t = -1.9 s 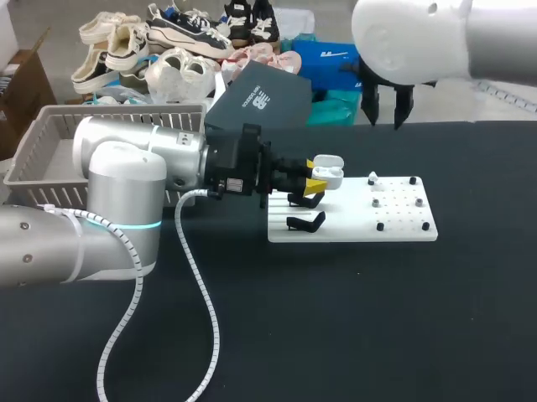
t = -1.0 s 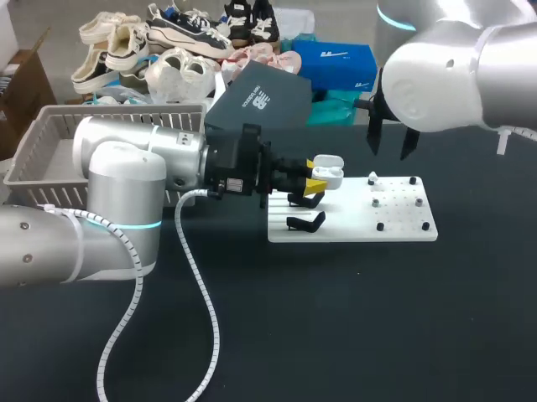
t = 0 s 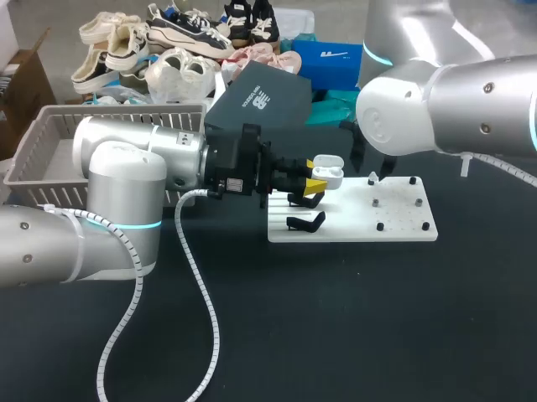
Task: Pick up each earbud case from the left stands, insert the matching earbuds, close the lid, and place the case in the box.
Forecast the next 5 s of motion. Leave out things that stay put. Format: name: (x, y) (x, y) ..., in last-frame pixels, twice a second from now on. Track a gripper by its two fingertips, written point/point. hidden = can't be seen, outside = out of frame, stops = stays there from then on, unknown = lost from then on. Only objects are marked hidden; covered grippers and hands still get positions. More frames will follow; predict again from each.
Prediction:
white earbud: (373, 178) (373, 178) (373, 178) (373, 178) (373, 178) (378, 162) (385, 143) (392, 123) (345, 120) (331, 136) (330, 150)
robot's right gripper: (362, 172)/(382, 178) (366, 175)/(383, 183) (365, 180)/(382, 188) (367, 178)/(379, 184) (368, 180)/(378, 184) (370, 177)/(377, 180) (382, 153)/(389, 155) (390, 127)/(398, 129) (345, 123)/(354, 124) (329, 139)/(338, 140) (328, 154)/(337, 156)

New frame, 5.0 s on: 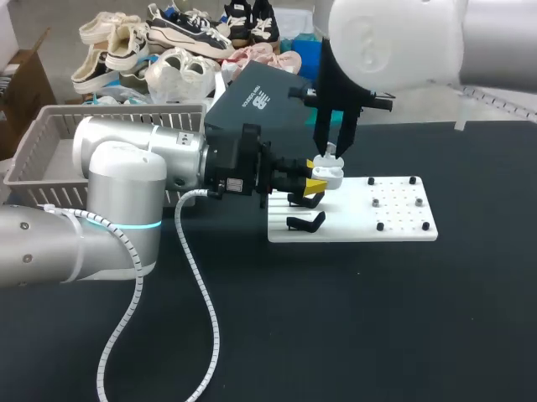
white earbud: (330, 150) (326, 152) (320, 157) (322, 160) (324, 158) (324, 160) (323, 163) (323, 166) (324, 168) (324, 172) (322, 173)
robot's right gripper: (328, 154)/(337, 156) (325, 150)/(334, 151) (316, 164)/(326, 164) (317, 163)/(326, 163) (323, 160)/(331, 159) (321, 167)/(329, 166) (320, 166)/(329, 165) (320, 169)/(329, 168) (321, 170)/(330, 170) (321, 172)/(332, 172) (316, 165)/(343, 164)

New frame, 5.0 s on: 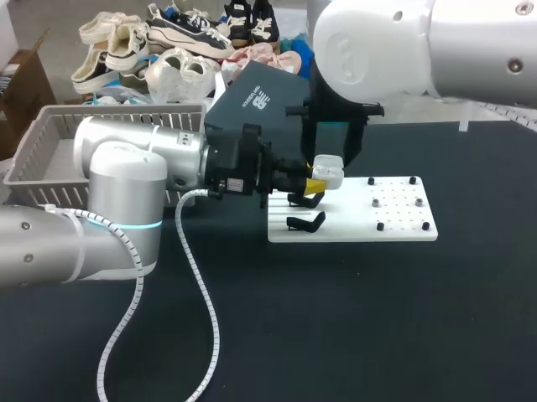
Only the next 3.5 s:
white earbud case: (328, 173) (328, 173) (328, 173) (328, 175) (312, 162) (272, 153) (219, 163) (186, 163)
robot's left gripper: (326, 174)/(326, 185) (326, 174)/(326, 185) (326, 174)/(326, 185) (326, 175)/(326, 185) (318, 165)/(319, 175) (269, 151)/(272, 161) (210, 165)/(217, 172) (175, 162)/(184, 167)
robot's right gripper: (316, 165)/(343, 164) (327, 145)/(381, 154) (335, 151)/(386, 160) (332, 165)/(384, 170) (348, 151)/(403, 159) (365, 154)/(423, 162) stops

